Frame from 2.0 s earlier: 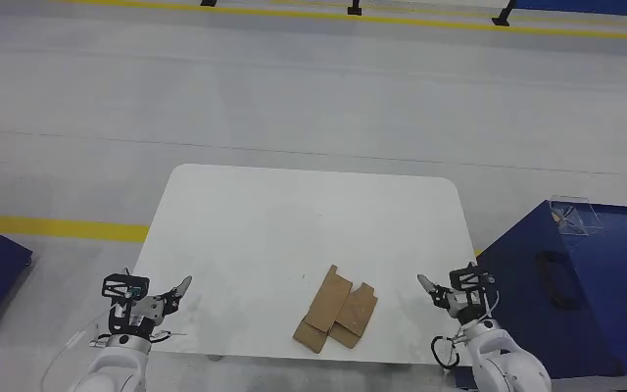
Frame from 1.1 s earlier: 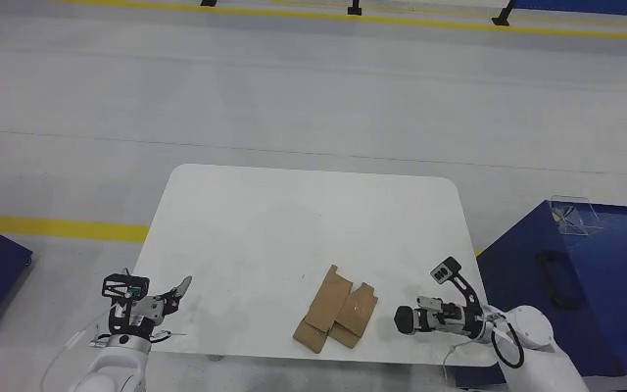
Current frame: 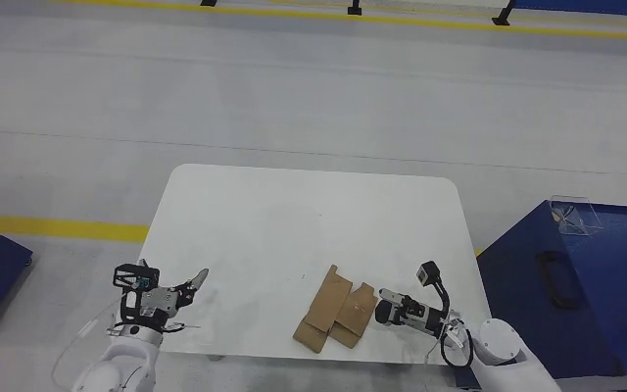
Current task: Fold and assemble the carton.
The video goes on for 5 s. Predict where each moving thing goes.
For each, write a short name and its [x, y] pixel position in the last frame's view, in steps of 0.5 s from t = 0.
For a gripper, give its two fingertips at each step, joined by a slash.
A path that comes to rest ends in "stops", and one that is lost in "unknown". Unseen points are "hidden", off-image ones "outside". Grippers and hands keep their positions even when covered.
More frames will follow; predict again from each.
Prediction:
brown cardboard carton: [335, 311] [335, 311] [335, 311] [335, 311] [331, 309] [328, 308] [324, 306] [319, 300] [316, 288] [304, 298] [330, 291]
robot's left gripper: [149, 261]/[209, 272] [230, 262]/[265, 264] [277, 273]/[297, 270] [305, 286]/[313, 269] [301, 288]/[313, 270] [298, 292]/[315, 273] [298, 294]/[316, 274] [295, 290]/[310, 270] [266, 257]/[263, 239] stops
robot's right gripper: [381, 291]/[375, 311] [382, 289]/[376, 312] [376, 290]/[378, 313] [363, 301]/[370, 324] [359, 295]/[364, 318] [357, 288]/[364, 311] [343, 292]/[349, 313] [336, 298]/[337, 298] [351, 280]/[350, 280] [341, 309]/[340, 308] [341, 309]/[340, 308]

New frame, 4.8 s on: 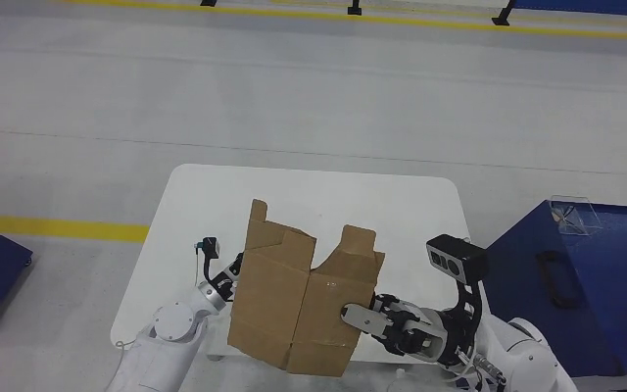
brown cardboard carton: [303, 295] [372, 284] [441, 273] [381, 243] [355, 238] [369, 255] [361, 251] [345, 247] [330, 244] [346, 252] [371, 276]
robot's right gripper: [341, 309]/[340, 308] [343, 306]/[342, 305] [462, 260]/[460, 261] [354, 256]/[354, 256] [368, 262]/[368, 263] [406, 277]/[405, 276] [419, 281]/[418, 280] [513, 208]/[514, 207] [397, 249]/[397, 248] [348, 260]/[348, 260] [441, 327]/[441, 325]

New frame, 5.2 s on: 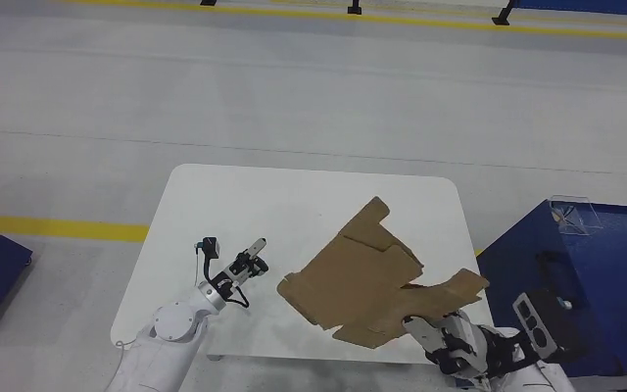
brown cardboard carton: [371, 285] [345, 287] [352, 265] [359, 243] [392, 255] [366, 248] [353, 262] [334, 285] [334, 288] [325, 296] [326, 296]
robot's left gripper: [265, 258]/[263, 239] [265, 258]/[263, 239] [265, 258]/[263, 239] [265, 258]/[263, 239] [265, 258]/[263, 239] [265, 258]/[263, 239] [261, 240]/[211, 208] [276, 255]/[227, 211] [297, 276]/[273, 255] [309, 279]/[303, 272] [311, 281]/[311, 281]
robot's right gripper: [406, 316]/[406, 314] [380, 313]/[379, 312] [439, 255]/[438, 255] [359, 264]/[359, 265] [440, 248]/[438, 248] [395, 257]/[395, 257] [381, 266]/[381, 266] [355, 290]/[354, 290] [353, 293]/[353, 293] [348, 296]/[348, 296] [352, 288]/[343, 303]

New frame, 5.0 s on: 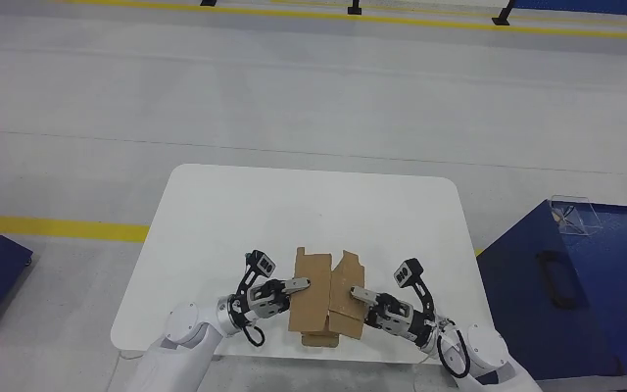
brown cardboard carton: [326, 296] [310, 230] [330, 243] [334, 248] [328, 252] [327, 253] [334, 278] [334, 288] [328, 293] [323, 295] [312, 294]
robot's left gripper: [311, 281]/[311, 281] [286, 231]/[285, 231] [314, 245]/[314, 244] [313, 245]/[312, 245] [312, 245]/[297, 241] [272, 226]/[225, 224] [266, 231]/[207, 226] [277, 235]/[220, 229] [263, 235]/[210, 232] [271, 241]/[213, 237] [275, 240]/[219, 235]
robot's right gripper: [352, 288]/[343, 303] [418, 272]/[387, 258] [356, 279]/[351, 268] [349, 278]/[347, 274] [349, 275]/[349, 275] [353, 272]/[353, 272] [352, 296]/[352, 296] [352, 296]/[352, 295] [347, 309]/[347, 308] [355, 305]/[355, 305] [346, 303]/[346, 303]

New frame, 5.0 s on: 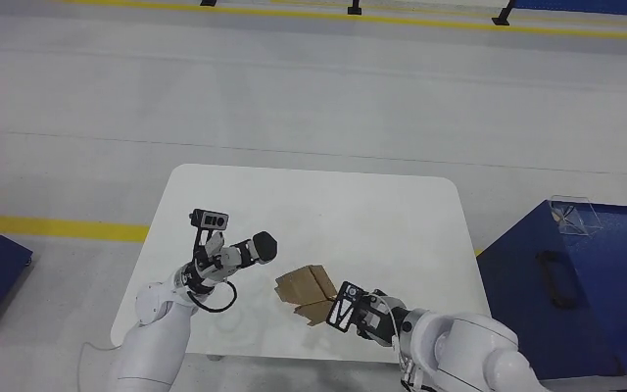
brown cardboard carton: [312, 294] [304, 315] [315, 296] [319, 284] [315, 285] [318, 275] [314, 277] [311, 282] [311, 285] [311, 289] [313, 270]
robot's left gripper: [275, 240]/[219, 235] [293, 245]/[257, 231] [293, 258]/[254, 246] [299, 277]/[259, 271] [295, 270]/[251, 269] [258, 270]/[271, 290] [262, 278]/[299, 295] [289, 279]/[311, 284] [302, 282]/[302, 283] [302, 284]/[302, 284] [308, 281]/[308, 281]
robot's right gripper: [346, 303]/[346, 303] [334, 313]/[334, 312] [337, 295]/[338, 294] [334, 288]/[334, 287] [336, 285]/[336, 285] [341, 271]/[341, 271] [333, 275]/[334, 275] [327, 283]/[327, 282] [322, 290]/[332, 278] [328, 280]/[359, 249] [353, 250]/[386, 232]

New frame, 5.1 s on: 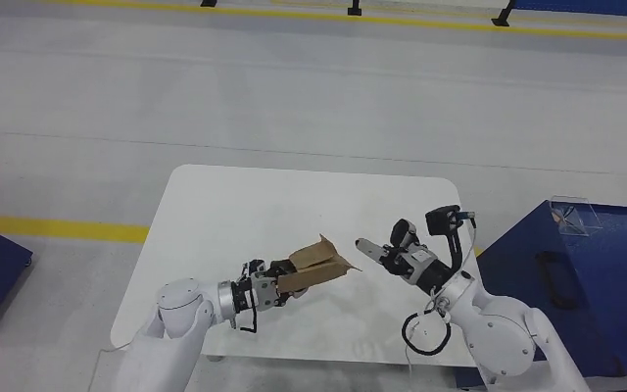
brown cardboard carton: [313, 268] [311, 259] [308, 253] [303, 251] [302, 250] [307, 261] [312, 272] [312, 271] [308, 268] [301, 258] [295, 251]
robot's left gripper: [310, 277]/[310, 277] [316, 278]/[316, 277] [314, 273]/[314, 272] [311, 269]/[311, 269] [310, 268]/[310, 267] [315, 282]/[315, 282] [316, 288]/[316, 287] [319, 287]/[319, 287] [315, 285]/[315, 284] [310, 275]/[310, 274] [302, 262]/[302, 262]
robot's right gripper: [356, 243]/[394, 227] [355, 241]/[401, 230] [328, 277]/[372, 254] [342, 255]/[386, 237] [331, 256]/[377, 238] [335, 248]/[382, 234] [341, 241]/[387, 229] [335, 255]/[380, 237] [326, 256]/[372, 237] [336, 246]/[381, 230] [335, 256]/[380, 239]

